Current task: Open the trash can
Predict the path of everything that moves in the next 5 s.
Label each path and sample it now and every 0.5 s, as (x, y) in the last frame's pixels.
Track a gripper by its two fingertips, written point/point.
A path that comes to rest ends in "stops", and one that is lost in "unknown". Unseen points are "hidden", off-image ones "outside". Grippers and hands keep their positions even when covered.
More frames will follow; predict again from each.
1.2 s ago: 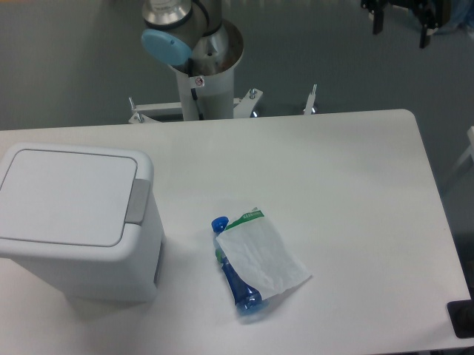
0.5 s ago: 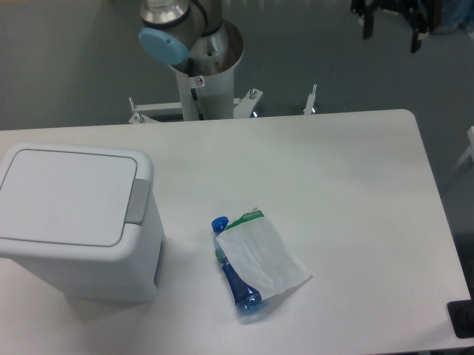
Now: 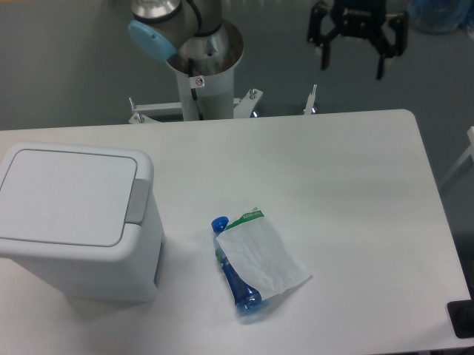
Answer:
white trash can lid: (65, 197) (65, 197) (65, 197) (65, 197) (65, 197) (65, 197) (65, 197) (65, 197) (65, 197) (40, 184) (12, 170)
gripper: (378, 76)/(327, 68) (335, 105)/(279, 100) (284, 151)/(226, 145) (235, 193)/(177, 186) (210, 203)/(153, 193) (202, 208)/(146, 198) (198, 209)/(142, 199) (198, 211)/(143, 200) (199, 213)/(144, 202) stops

